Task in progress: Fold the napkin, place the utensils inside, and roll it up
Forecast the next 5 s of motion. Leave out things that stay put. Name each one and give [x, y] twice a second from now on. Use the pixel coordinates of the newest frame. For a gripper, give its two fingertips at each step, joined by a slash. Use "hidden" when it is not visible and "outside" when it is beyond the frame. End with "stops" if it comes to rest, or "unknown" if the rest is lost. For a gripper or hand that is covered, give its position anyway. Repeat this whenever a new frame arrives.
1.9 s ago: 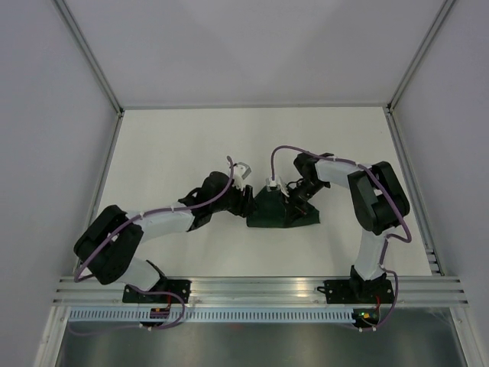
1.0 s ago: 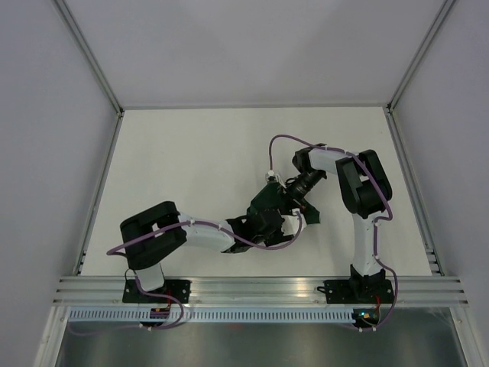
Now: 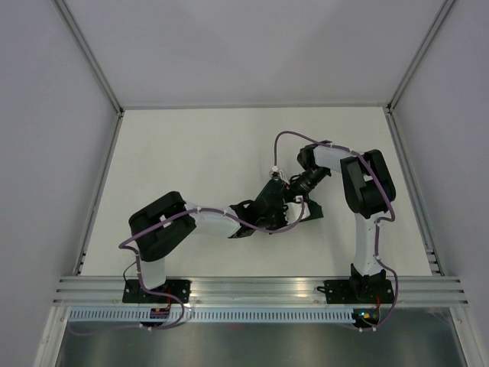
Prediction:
robot's left gripper: [285, 219]/[285, 220] [289, 216]/[289, 218] [290, 213]/[291, 214] [289, 217]/[289, 217] [287, 225]/[287, 225] [284, 224]/[286, 225] [279, 221]/[282, 223] [267, 211]/[273, 214] [254, 201]/[260, 205] [255, 205]/[263, 213] [277, 209]/[284, 222]
robot's right gripper: [288, 221]/[289, 216] [299, 194]/[302, 187] [309, 197]/[314, 185] [302, 224]/[305, 206] [294, 228]/[295, 213] [292, 224]/[291, 220] [289, 223]/[289, 220] [288, 222]/[288, 218] stops

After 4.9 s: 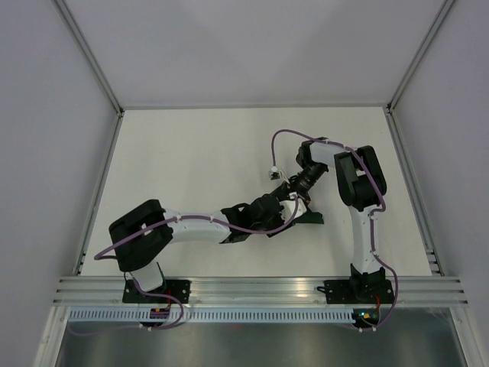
robot's left gripper: [277, 209]/[283, 223] [280, 210]/[284, 224] [283, 214]/[285, 218] [285, 215]/[287, 219] [287, 216]/[288, 219] [286, 216]/[287, 218] [287, 217]/[288, 219] [285, 220]/[287, 222] [280, 216]/[284, 219] [267, 208]/[272, 211] [256, 194]/[264, 200]
robot's right gripper: [290, 219]/[290, 217] [290, 218]/[290, 217] [291, 218]/[291, 217] [291, 211]/[292, 204] [299, 180]/[304, 173] [310, 202]/[316, 188] [296, 229]/[298, 210] [292, 221]/[292, 215] [288, 218]/[288, 213] [287, 214]/[287, 210] [287, 211]/[287, 209]

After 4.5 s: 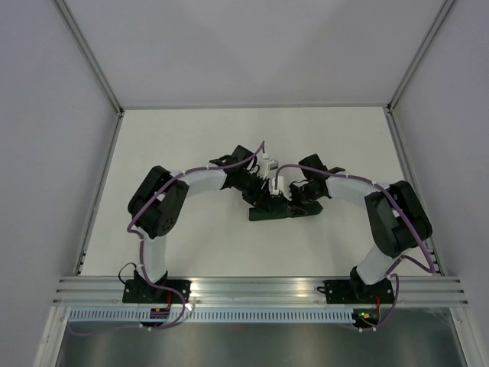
robot's left gripper: [266, 207]/[271, 211] [256, 193]/[265, 200] [277, 201]/[285, 215] [276, 203]/[282, 216] [280, 209]/[283, 215] [283, 212]/[285, 216] [286, 211]/[287, 216] [284, 210]/[285, 214] [281, 216]/[283, 218] [281, 221]/[282, 223] [279, 222]/[282, 224]
robot's right gripper: [287, 214]/[287, 210] [287, 211]/[287, 209] [288, 212]/[288, 210] [288, 213]/[288, 212] [289, 215]/[289, 212] [289, 209]/[292, 201] [298, 188]/[303, 179] [321, 188]/[329, 176] [302, 219]/[307, 198] [291, 230]/[291, 210] [289, 223]/[289, 217]

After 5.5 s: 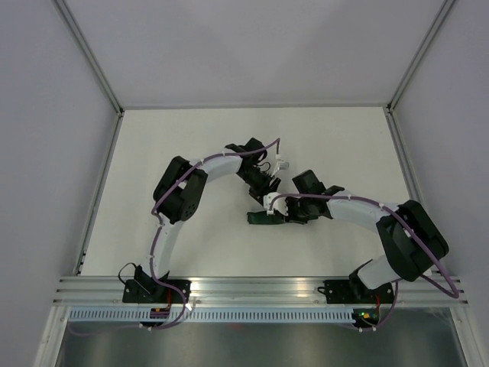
dark green napkin: [283, 217] [282, 213] [281, 208] [276, 206] [271, 203] [266, 201] [262, 198] [260, 195] [260, 192] [260, 190] [261, 188]
robot's left gripper: [270, 209]/[274, 212] [255, 190]/[262, 194] [244, 188]/[252, 190] [252, 204]/[261, 206] [248, 204]/[261, 204] [243, 201]/[257, 199] [241, 195]/[255, 190] [247, 186]/[260, 181] [246, 182]/[258, 179] [244, 177]/[256, 175] [245, 173]/[257, 172]
robot's right gripper: [287, 221]/[287, 215] [287, 217]/[286, 212] [285, 213]/[285, 210] [278, 210]/[279, 209] [269, 206]/[270, 205] [263, 202]/[264, 202] [260, 198]/[261, 199] [258, 195]/[259, 196] [257, 194]/[260, 195] [257, 192]/[261, 195] [259, 187]/[265, 188]

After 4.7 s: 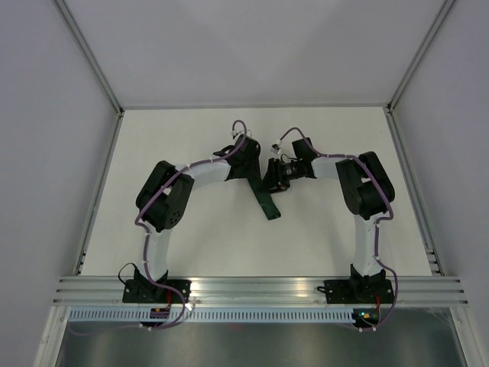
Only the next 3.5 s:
robot's left gripper: [245, 174]/[257, 173] [246, 172]/[258, 171] [247, 171]/[258, 171] [247, 171]/[260, 171] [242, 167]/[257, 166] [239, 149]/[256, 148] [218, 166]/[236, 170] [203, 180]/[222, 186]
robot's right gripper: [258, 191]/[263, 192] [261, 183]/[267, 184] [270, 186]/[273, 186] [270, 189]/[273, 188] [273, 187]/[276, 187] [294, 177]/[300, 176] [321, 166]/[331, 161] [325, 174]/[337, 168]

